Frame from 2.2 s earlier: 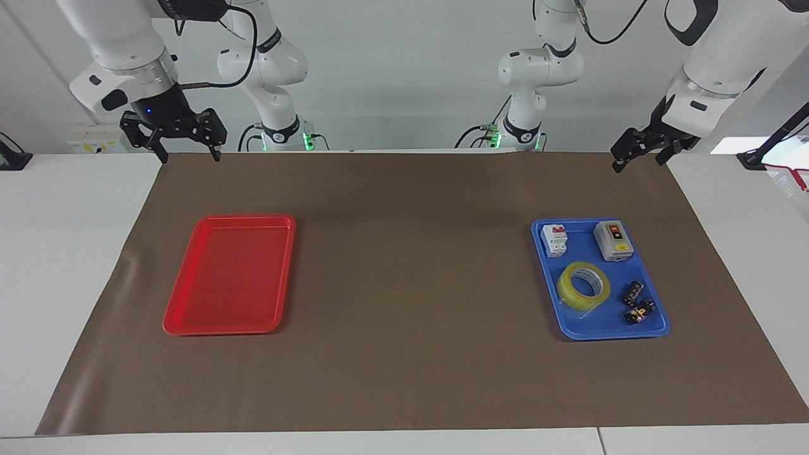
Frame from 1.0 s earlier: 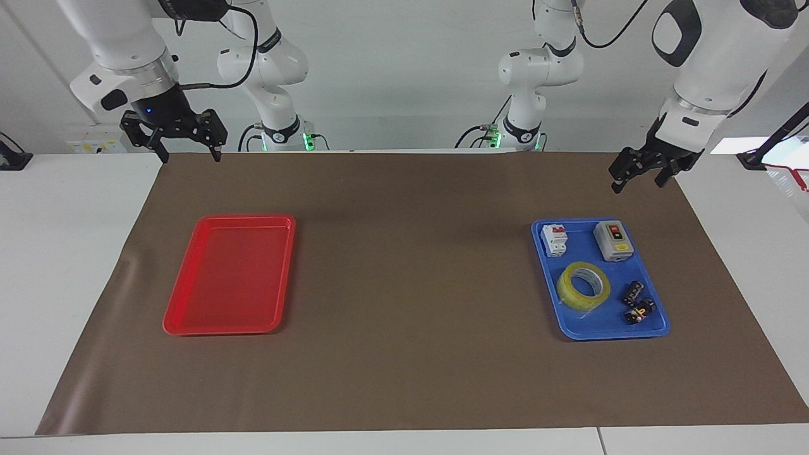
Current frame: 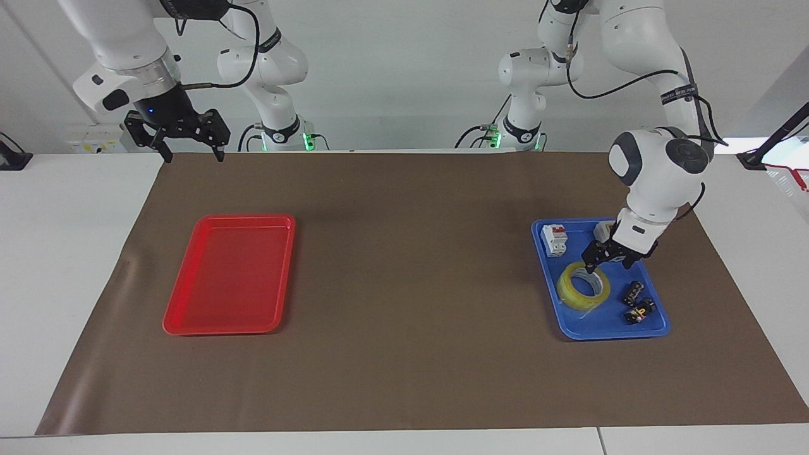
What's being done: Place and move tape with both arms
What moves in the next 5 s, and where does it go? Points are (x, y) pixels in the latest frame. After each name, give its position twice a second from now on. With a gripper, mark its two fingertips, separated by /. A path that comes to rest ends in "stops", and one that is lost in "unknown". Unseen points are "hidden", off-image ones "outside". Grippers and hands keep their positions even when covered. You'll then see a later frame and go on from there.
yellow tape roll: (583, 286) (583, 286) (584, 286) (575, 285) (509, 271) (433, 264) (411, 264) stops
robot's left gripper: (590, 270)/(625, 265) (590, 280)/(622, 275) (593, 287)/(608, 284) (604, 286)/(611, 285) (529, 272)/(537, 271) (442, 257)/(450, 254) (425, 263)/(433, 261) (418, 263)/(450, 253) (496, 245)/(533, 236) (580, 222)/(619, 215) (618, 195)/(658, 188)
robot's right gripper: (170, 159)/(219, 158) (170, 159)/(219, 158) (170, 159)/(219, 158) (170, 159)/(219, 158) (170, 159)/(219, 158) (170, 159)/(219, 158) (171, 159)/(219, 159) (173, 161)/(221, 160) (264, 206)/(308, 202) (356, 255)/(394, 249) (379, 271)/(412, 263)

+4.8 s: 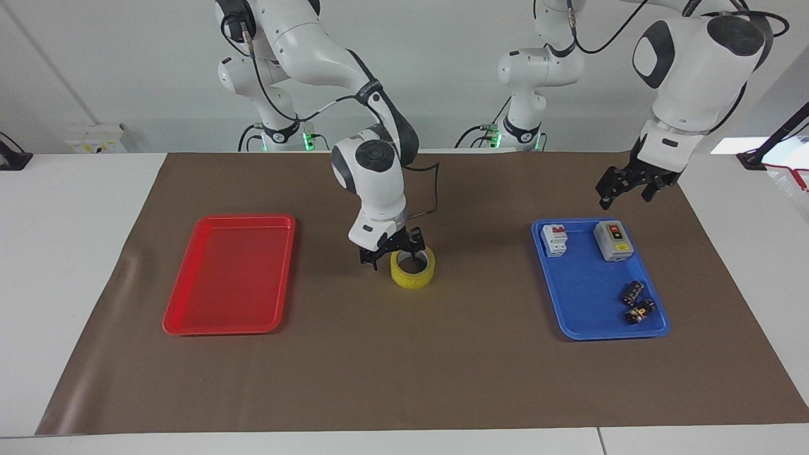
yellow tape roll: (412, 265) (412, 265) (408, 261) (372, 259) (311, 256) (252, 256) (235, 260) stops
robot's left gripper: (608, 205)/(647, 197) (618, 191)/(657, 185) stops
robot's right gripper: (377, 269)/(412, 261) (379, 274)/(410, 265) (388, 273)/(397, 271) (373, 268)/(382, 266) (276, 262)/(286, 260) (226, 270)/(235, 268) (217, 271)/(226, 269) (217, 274)/(225, 272) (217, 275)/(227, 273) (201, 270)/(240, 263) (180, 221)/(223, 223)

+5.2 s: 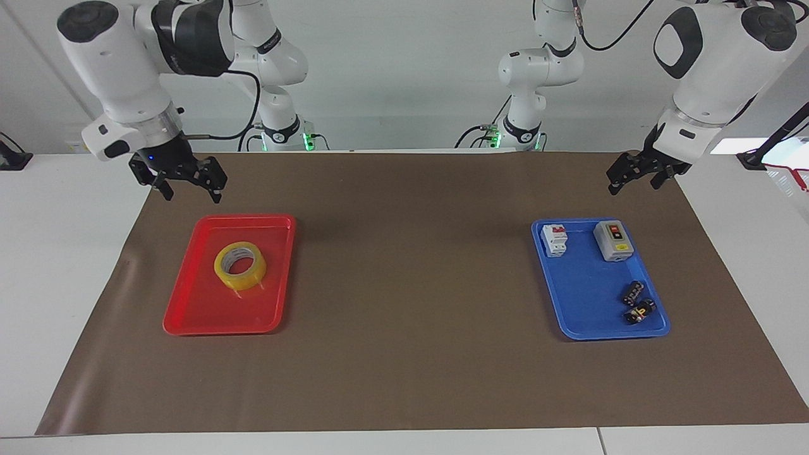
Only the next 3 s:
robot's right gripper: (171, 197)/(216, 200) (156, 151)/(203, 155) (160, 152)/(208, 156) (171, 152)/(220, 155) stops

